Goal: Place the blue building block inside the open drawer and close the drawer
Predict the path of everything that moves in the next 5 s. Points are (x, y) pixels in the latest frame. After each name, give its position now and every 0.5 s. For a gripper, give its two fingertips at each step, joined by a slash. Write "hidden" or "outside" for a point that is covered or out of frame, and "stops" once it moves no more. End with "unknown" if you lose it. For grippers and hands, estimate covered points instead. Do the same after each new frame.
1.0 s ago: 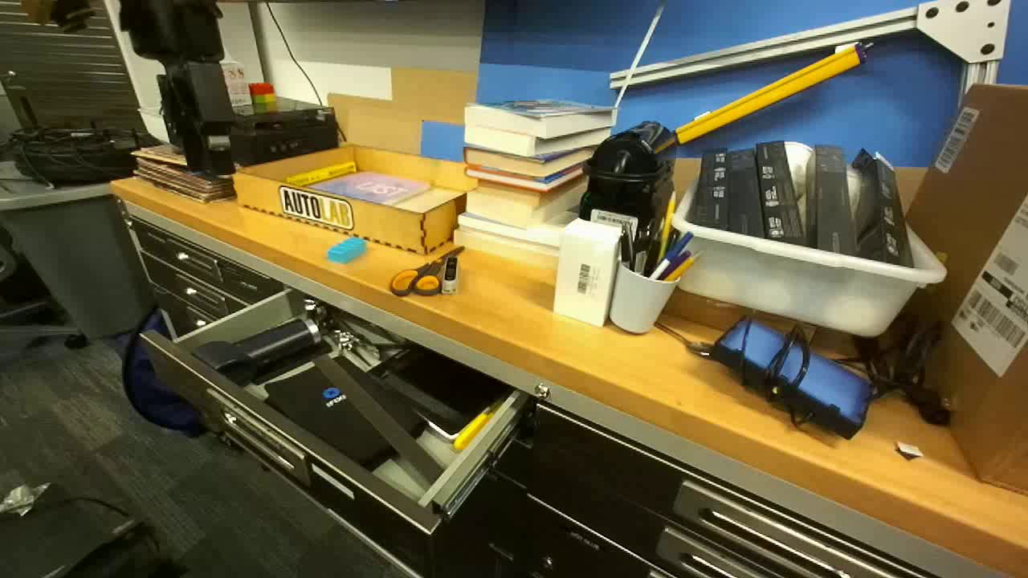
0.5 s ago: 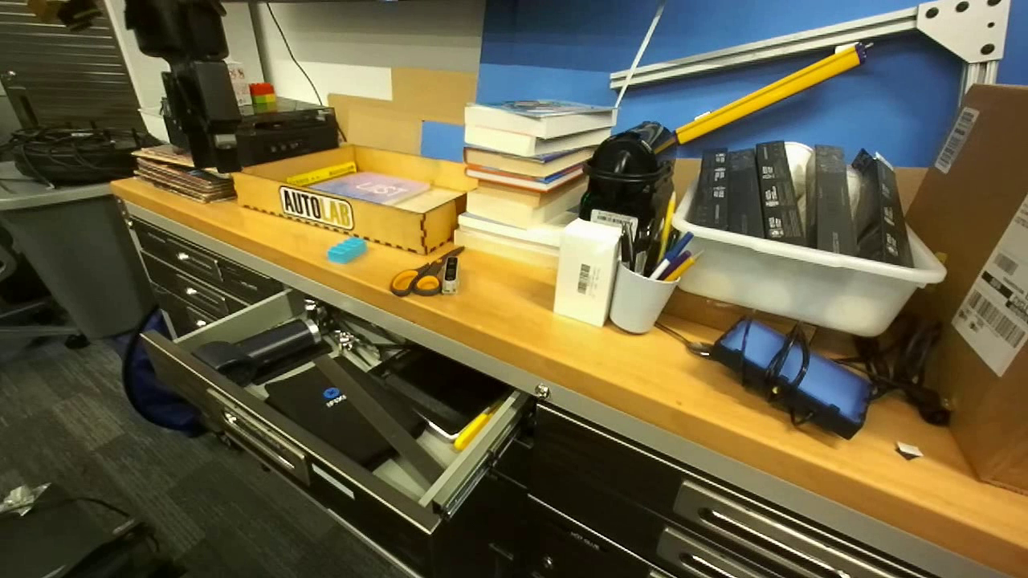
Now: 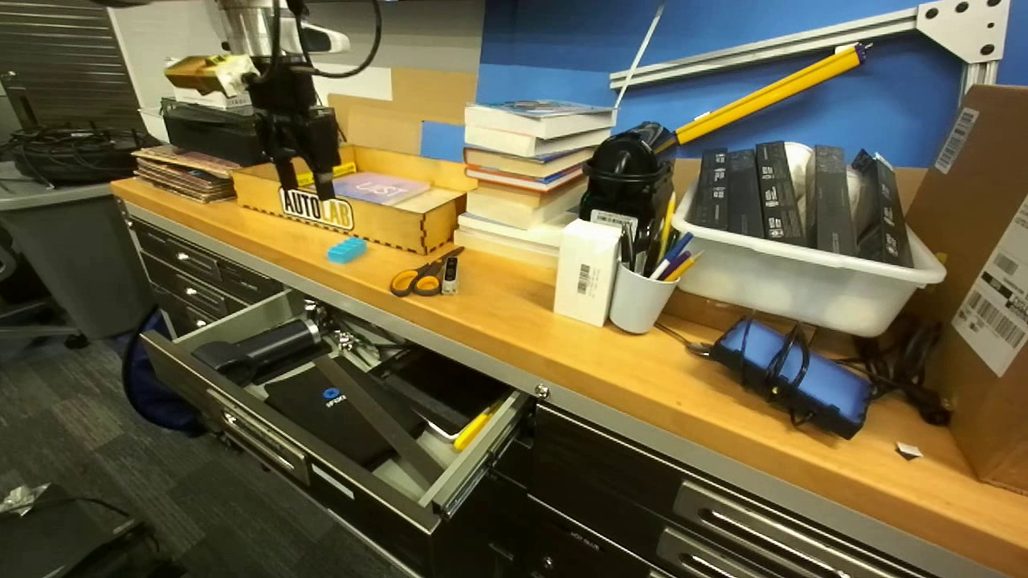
blue building block: (347, 250) (347, 250) (347, 250) (347, 250) (339, 253) (330, 287) (323, 332) (315, 378) (315, 380) (323, 375) (360, 352)
black metal drawer: (334, 405) (334, 405) (334, 405) (334, 405) (334, 405) (334, 405) (334, 405) (334, 405) (334, 405) (342, 400) (379, 381)
gripper: (328, 199)/(294, 190) (368, 219)/(331, 211) (369, 236)/(330, 227) (363, 259)/(330, 250) (353, 258)/(339, 253) (318, 285)/(305, 278) (294, 357)/(288, 348) (304, 379)/(297, 354) (203, 441)/(201, 396) (210, 450)/(200, 406) (281, 409)/(277, 371)

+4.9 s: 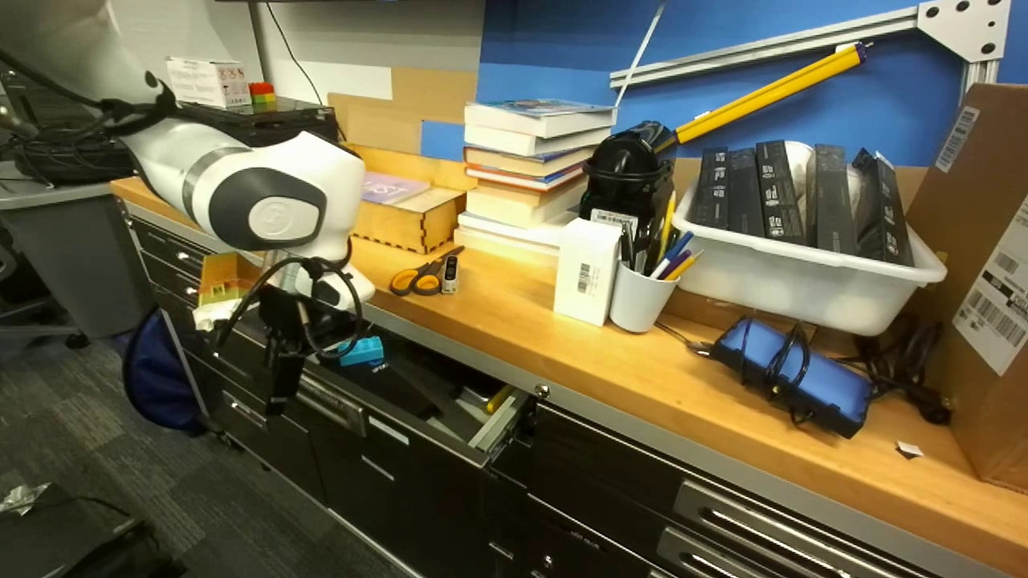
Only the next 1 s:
black metal drawer: (377, 382) (392, 376) (406, 370)
gripper: (271, 415)/(265, 376) (324, 385)/(325, 350) (327, 380)/(338, 347)

